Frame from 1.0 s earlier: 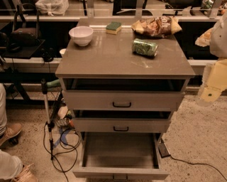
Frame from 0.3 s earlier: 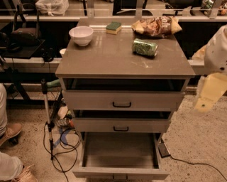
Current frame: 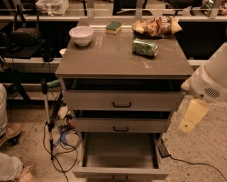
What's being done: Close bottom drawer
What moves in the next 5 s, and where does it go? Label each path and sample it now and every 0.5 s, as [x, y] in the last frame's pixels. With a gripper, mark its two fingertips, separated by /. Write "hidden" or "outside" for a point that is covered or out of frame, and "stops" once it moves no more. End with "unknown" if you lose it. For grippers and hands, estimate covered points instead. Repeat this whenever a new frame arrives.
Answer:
gray drawer with black handle: [121, 156] [121, 156] [121, 156] [121, 156] [121, 156] [121, 156] [121, 156] [121, 156] [121, 156] [120, 154] [120, 151]
robot gripper with yellow fingers: [182, 134]/[179, 127] [162, 154]/[160, 145] [153, 163]/[151, 158] [148, 168]/[146, 164] [140, 176]/[138, 172] [134, 179]/[132, 176] [133, 181]/[131, 178] [134, 181]/[133, 180] [135, 181]/[134, 181] [139, 180]/[138, 177] [140, 177]/[138, 172]

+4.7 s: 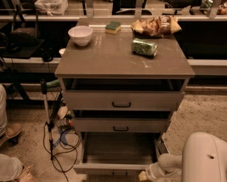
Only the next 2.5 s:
gray drawer with black handle: [120, 153] [120, 150] [120, 147] [120, 143] [120, 140] [121, 138]
robot gripper with yellow fingers: [141, 180]/[139, 176] [139, 175]/[138, 171] [138, 170]/[136, 166] [135, 164]/[134, 160] [131, 156]/[130, 153] [129, 153]/[128, 150]

